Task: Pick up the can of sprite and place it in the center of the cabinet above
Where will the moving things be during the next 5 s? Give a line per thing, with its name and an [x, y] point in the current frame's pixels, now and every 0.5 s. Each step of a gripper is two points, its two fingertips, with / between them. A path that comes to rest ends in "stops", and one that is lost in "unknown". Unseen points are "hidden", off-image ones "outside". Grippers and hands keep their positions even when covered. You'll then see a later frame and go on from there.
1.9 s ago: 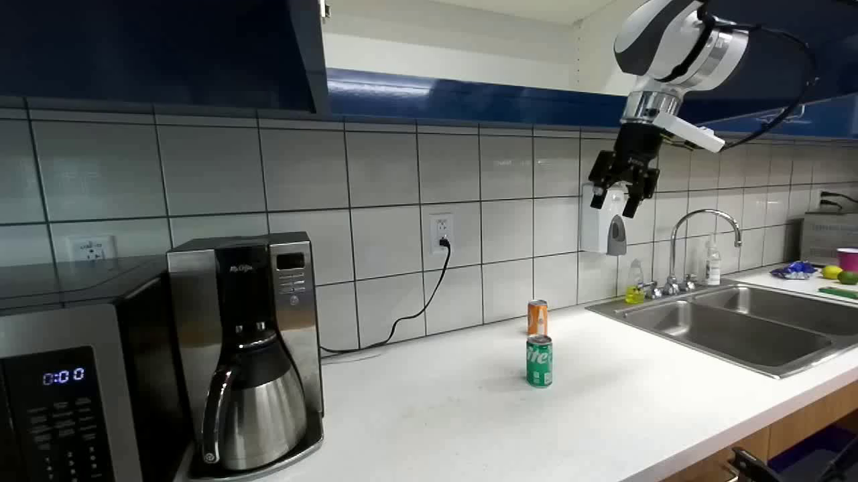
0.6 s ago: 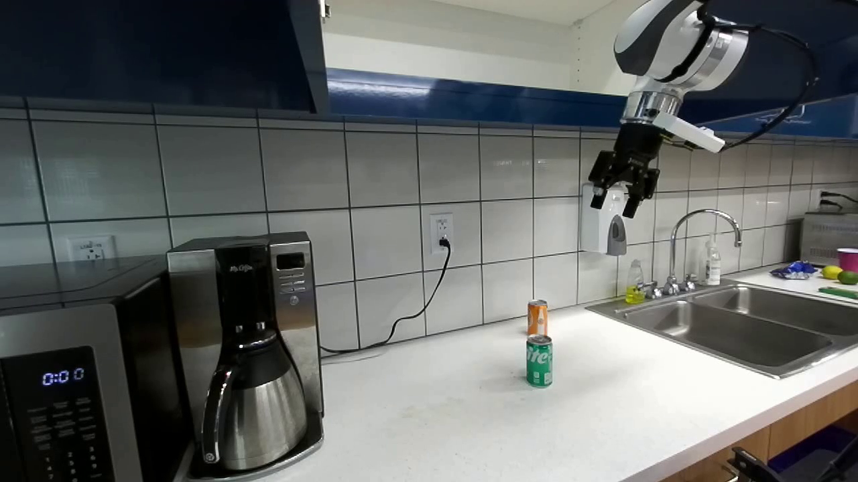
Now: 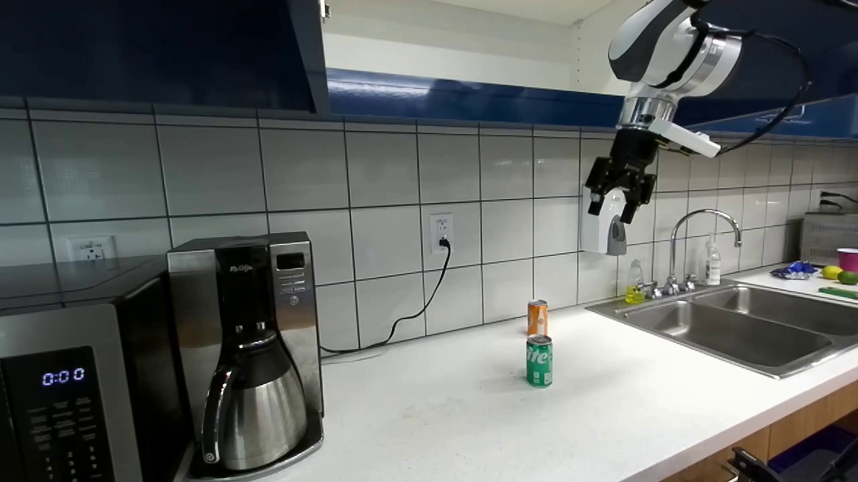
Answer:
gripper: [624, 223]/[596, 216] [611, 244]/[584, 241] [604, 264]/[576, 265] [596, 286]/[569, 289] [592, 310]/[565, 314] [580, 331]/[555, 337] [575, 338]/[550, 346] [564, 341]/[540, 350] [557, 343]/[533, 353] stops

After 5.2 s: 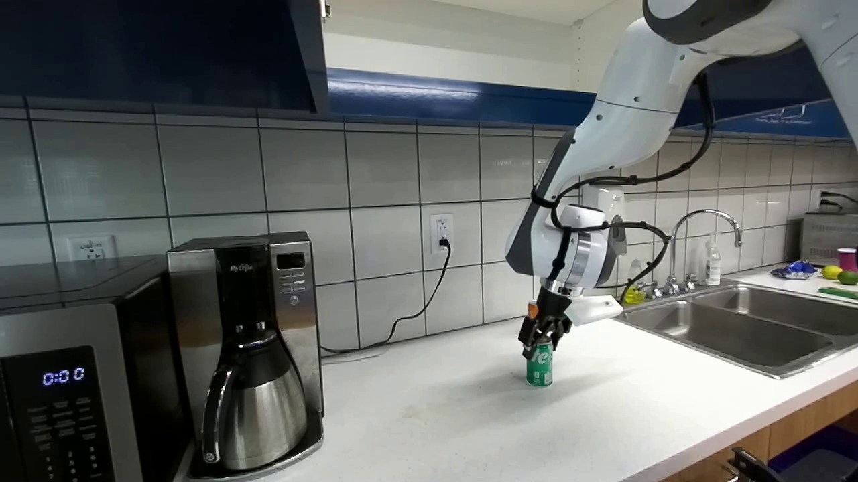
green Sprite can: [539, 361] [539, 361] [537, 357] [536, 349] [540, 334] [545, 315] [550, 296] [555, 277] [559, 251] [560, 225] [560, 200]
gripper: [551, 348]/[529, 358] [544, 351]/[529, 358] [543, 347]/[527, 354] [542, 339]/[527, 346] [544, 326]/[530, 332] [554, 311]/[540, 318] [557, 295]/[543, 301] [560, 269]/[545, 273] [564, 245]/[549, 248] [564, 219]/[548, 221] [562, 198]/[546, 199]

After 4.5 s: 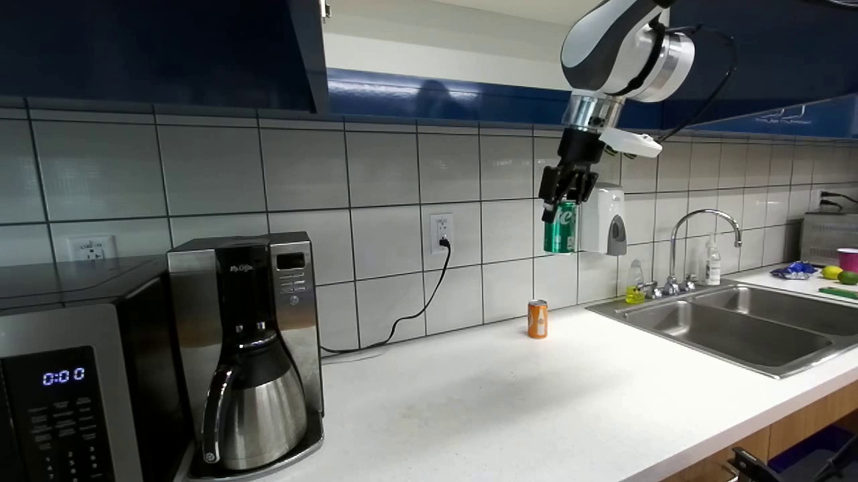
green Sprite can: [560, 226] [560, 202] [559, 178] [559, 151] [557, 120] [551, 99] [542, 84] [538, 73] [539, 61] [540, 46] [533, 40]
gripper: [564, 221]/[549, 223] [562, 199]/[546, 200] [563, 177]/[547, 177] [565, 147]/[547, 145] [563, 116]/[544, 113] [558, 94]/[539, 91] [548, 80]/[528, 76] [545, 70]/[524, 65] [547, 59]/[526, 53] [547, 45]/[526, 38] [541, 39]/[520, 32]

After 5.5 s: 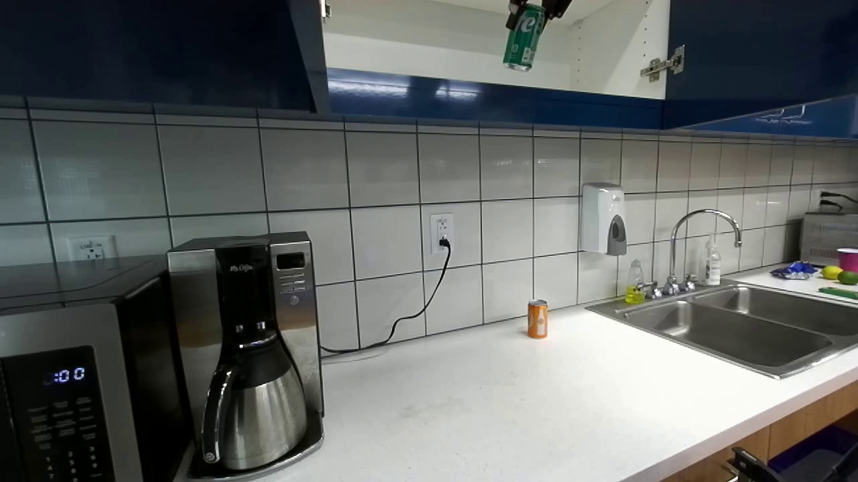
green Sprite can: [524, 37] [514, 43] [506, 47] [502, 54] [501, 60] stops
gripper: [533, 37]/[511, 30] [524, 43]/[502, 36] [515, 47]/[492, 40] [511, 55]/[488, 49] [510, 60]/[488, 54] [507, 62]/[484, 57] [505, 63]/[483, 58] [511, 67]/[477, 60] [513, 63]/[479, 57] [521, 59]/[486, 53] [529, 52]/[494, 45]

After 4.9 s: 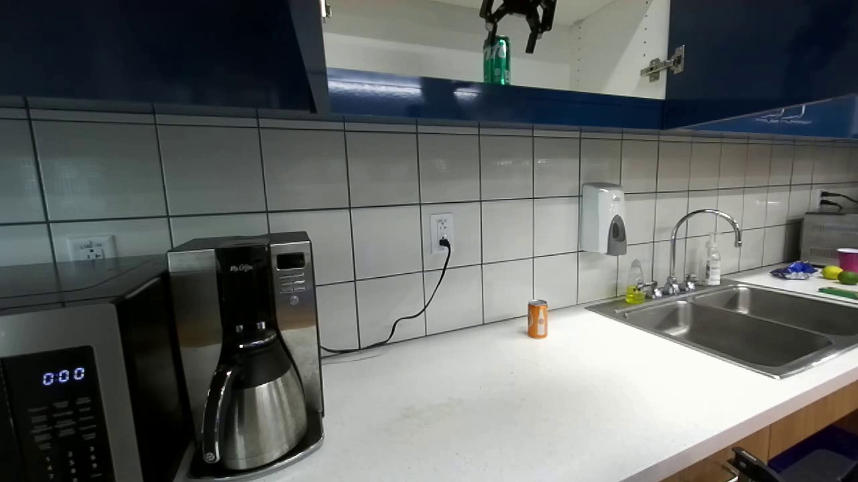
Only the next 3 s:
gripper: [527, 53]/[492, 46] [540, 47]/[505, 40] [564, 46]/[529, 38] [575, 68]/[542, 61] [574, 103]/[542, 95] [579, 136]/[548, 129] [581, 144]/[551, 138]

